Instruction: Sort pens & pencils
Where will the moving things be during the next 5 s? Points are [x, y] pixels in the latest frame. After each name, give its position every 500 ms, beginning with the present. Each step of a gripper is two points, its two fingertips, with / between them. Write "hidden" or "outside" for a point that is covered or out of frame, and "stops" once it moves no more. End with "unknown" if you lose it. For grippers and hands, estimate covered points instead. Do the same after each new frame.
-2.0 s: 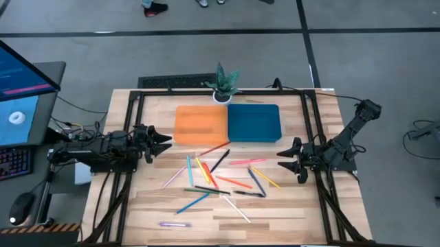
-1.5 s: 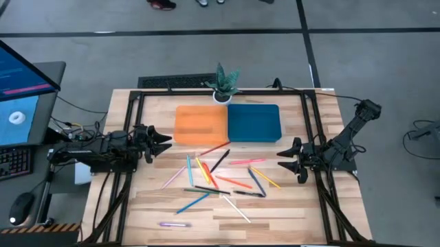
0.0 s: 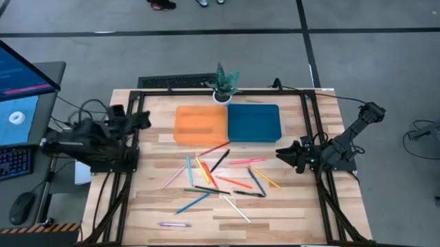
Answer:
light pink pen: [175, 177] [175, 177] [175, 177] [175, 177] [175, 177] [177, 175] [185, 162] [188, 139] [192, 115] [194, 122] [195, 124]
robot's left gripper: [153, 113]/[145, 115] [171, 156]/[176, 161] [168, 169]/[176, 178] [168, 172]/[175, 180] [171, 181]/[172, 182] [175, 180]/[175, 180] [192, 153]/[192, 154] [198, 116]/[198, 116] [199, 116]/[200, 116] [195, 124]/[195, 125] [193, 124]/[194, 126]

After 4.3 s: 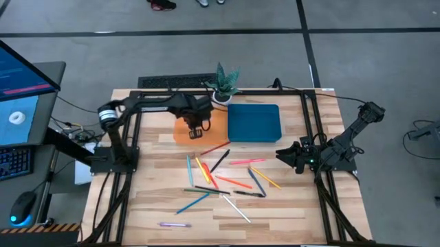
light blue pen: [190, 171] [190, 171] [190, 171] [190, 171] [190, 171] [190, 171] [190, 171] [190, 171] [190, 171] [191, 170] [199, 164]
robot's left gripper: [196, 122]/[196, 123] [193, 125]/[193, 127] [192, 122]/[193, 127] [195, 111]/[201, 118] [182, 137]/[192, 141] [181, 159]/[191, 161] [182, 167]/[191, 168] [182, 172]/[191, 173] [186, 174]/[189, 174] [187, 174]/[188, 174] [198, 176]/[198, 176]

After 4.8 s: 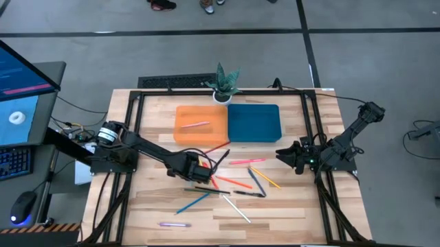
light blue pen: [193, 169] [208, 158] [217, 136] [220, 130] [222, 123] [218, 122] [209, 124] [199, 126] [199, 127] stops
robot's left gripper: [193, 175]/[193, 175] [206, 166]/[207, 166] [217, 143]/[218, 143] [225, 153]/[225, 154] [227, 138]/[227, 139] [209, 120]/[210, 120] [204, 122]/[204, 123] [199, 128]/[199, 129] [198, 132]/[198, 133] [196, 123]/[198, 129] [212, 110]/[216, 117]

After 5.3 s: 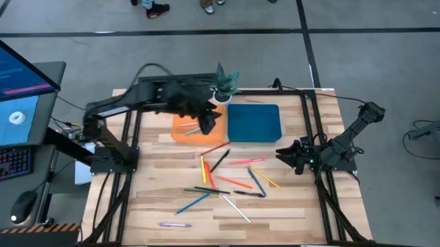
yellow pen: [203, 170] [203, 170] [203, 170] [203, 170] [203, 170] [203, 170] [203, 170] [203, 170] [203, 170] [206, 163] [213, 145]
robot's left gripper: [217, 109]/[221, 116] [216, 137]/[217, 146] [192, 143]/[200, 146] [197, 157]/[205, 159] [197, 166]/[205, 167] [197, 171]/[204, 172] [197, 169]/[205, 170] [199, 171]/[205, 172] [201, 172]/[203, 173] [203, 171]/[204, 172] [213, 151]/[214, 152]

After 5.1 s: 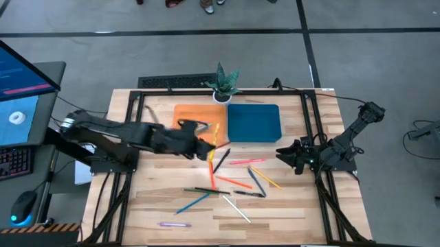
yellow pen: [214, 142] [196, 139] [197, 141] [201, 130] [196, 116] [195, 115] [195, 118] stops
robot's left gripper: [214, 145]/[215, 146] [204, 142]/[203, 144] [195, 149]/[194, 151] [198, 124]/[199, 125] [193, 114]/[194, 115] [193, 118]/[193, 119] [189, 116]/[190, 118] [192, 117]/[192, 118] [191, 116]/[192, 119] [193, 111]/[195, 115] [208, 95]/[210, 100]

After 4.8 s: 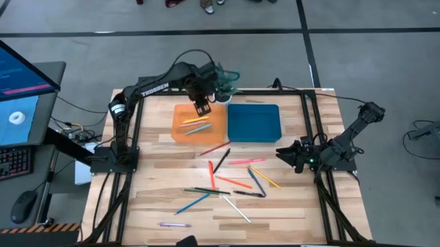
orange pen: [212, 175] [212, 175] [212, 175] [212, 175] [212, 175] [212, 175] hidden hidden hidden hidden [236, 143]
robot's left gripper: [201, 101]/[203, 105] [212, 96]/[214, 101] [211, 118]/[216, 122] [204, 148]/[210, 151] [207, 171]/[213, 172] [206, 175]/[211, 175] [209, 179]/[214, 179] [209, 180]/[210, 180] [211, 181]/[212, 181] [224, 167]/[225, 167] [232, 151]/[233, 151]

